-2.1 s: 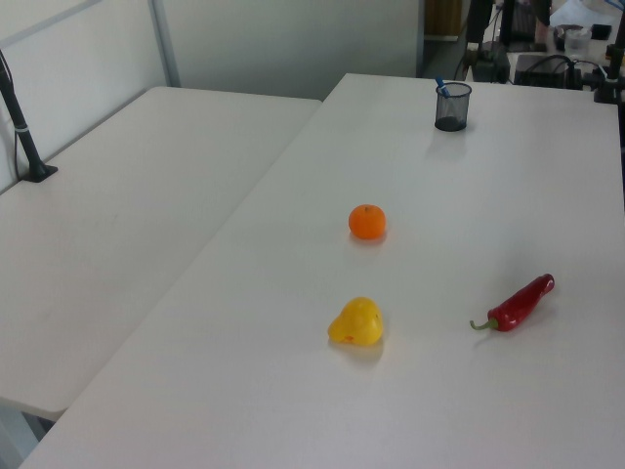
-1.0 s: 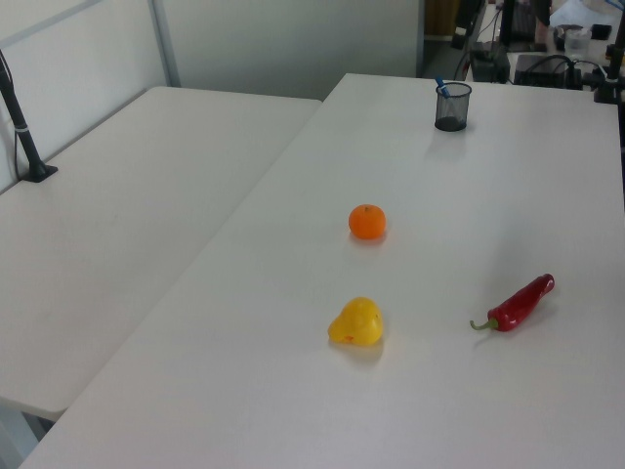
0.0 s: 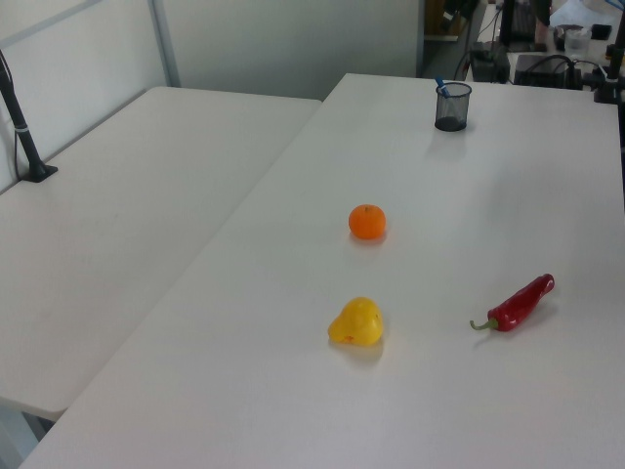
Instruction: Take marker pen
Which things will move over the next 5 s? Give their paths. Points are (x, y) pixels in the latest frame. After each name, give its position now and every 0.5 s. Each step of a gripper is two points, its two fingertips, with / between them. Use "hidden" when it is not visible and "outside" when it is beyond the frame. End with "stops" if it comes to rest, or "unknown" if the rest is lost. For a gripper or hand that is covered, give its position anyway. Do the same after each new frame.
blue and white marker pen: (448, 101) (448, 101) (448, 101) (448, 101) (448, 101) (448, 101) (448, 101) (448, 101) (447, 102) (448, 95) (452, 71)
gripper: (464, 17)/(444, 29) (480, 23)/(457, 36) (483, 51)/(460, 64) (482, 58)/(457, 71) (476, 56)/(451, 69) (462, 64)/(441, 75) (449, 69)/(429, 78) (440, 75)/(428, 81) (435, 77)/(431, 79) (435, 72)/(431, 75) (441, 44)/(436, 45)

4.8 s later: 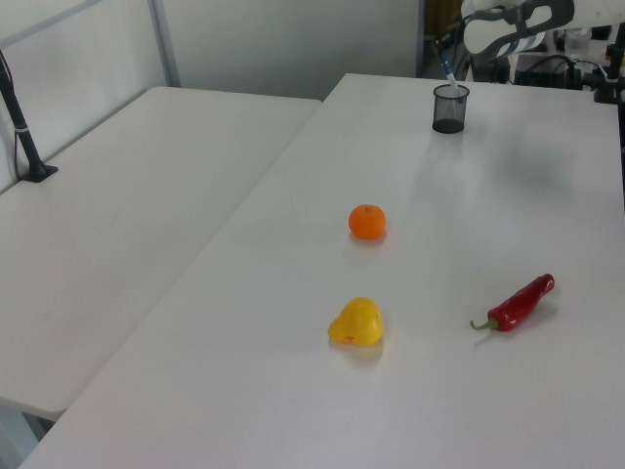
blue and white marker pen: (451, 79) (454, 54) (455, 48) (461, 62) (469, 98) (476, 143) (461, 196) (454, 233) (453, 249) (449, 256) (449, 257)
gripper: (439, 51)/(435, 53) (442, 25)/(438, 27) (436, 14)/(432, 15) (433, 42)/(430, 43) (430, 84)/(427, 86) (433, 139)/(431, 142) (419, 194)/(418, 197) (414, 226)/(412, 229) (413, 239)/(411, 243) (413, 229)/(407, 244) (422, 157)/(410, 173)

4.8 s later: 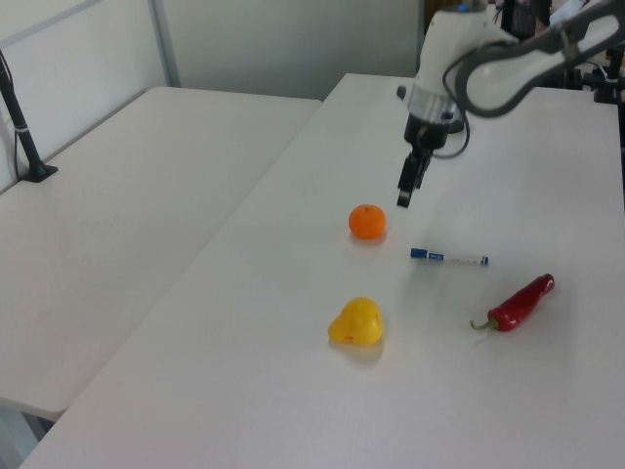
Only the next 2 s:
gripper: (414, 187)/(403, 205) (456, 104)/(443, 116) (510, 51)/(497, 58) (503, 47)/(492, 57) (481, 56)/(472, 68)

